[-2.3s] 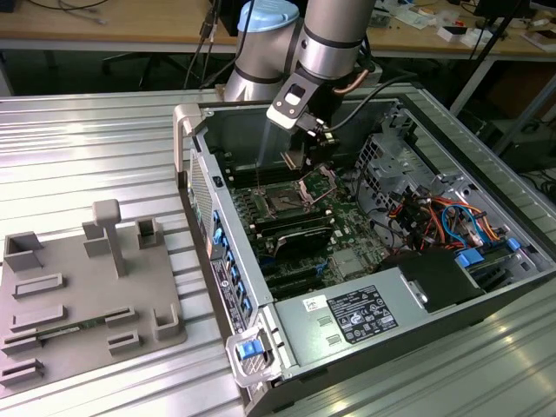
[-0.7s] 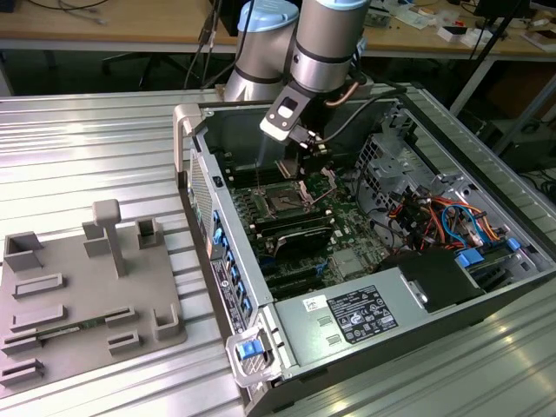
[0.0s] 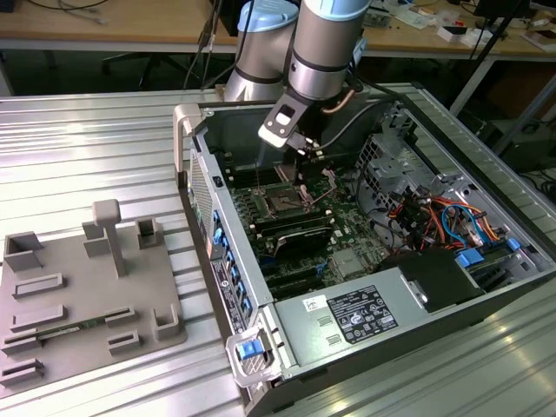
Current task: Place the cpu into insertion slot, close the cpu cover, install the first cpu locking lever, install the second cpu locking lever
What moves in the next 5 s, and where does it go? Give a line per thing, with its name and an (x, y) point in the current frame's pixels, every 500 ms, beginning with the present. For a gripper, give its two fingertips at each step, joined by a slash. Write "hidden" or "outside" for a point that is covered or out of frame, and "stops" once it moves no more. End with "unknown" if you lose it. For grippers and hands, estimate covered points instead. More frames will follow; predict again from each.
square silver CPU chip: (289, 172) (288, 174) (288, 176) (287, 179) (286, 181) (285, 185) (285, 188) (284, 192) stops
gripper: (299, 182)/(289, 164) (298, 184)/(289, 166) (298, 186)/(288, 168) (297, 187)/(287, 169) (296, 191)/(286, 173) (295, 195)/(286, 177) (294, 198)/(284, 180) (292, 201)/(282, 183) stops

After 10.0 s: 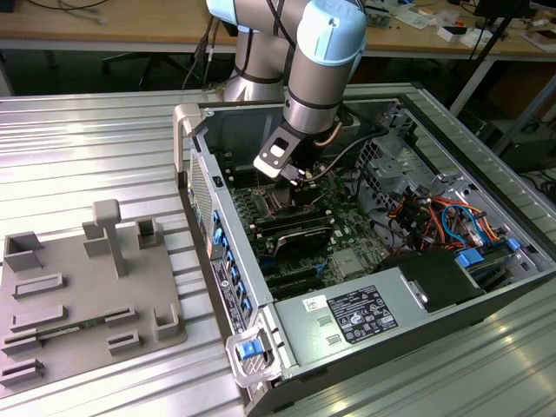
gripper: (293, 207)/(282, 186) (293, 207)/(282, 186) (292, 207)/(281, 187) (292, 207)/(281, 187) (293, 207)/(282, 186) (293, 205)/(282, 184) (294, 202)/(284, 183) (291, 198)/(286, 189) (289, 193)/(289, 193) stops

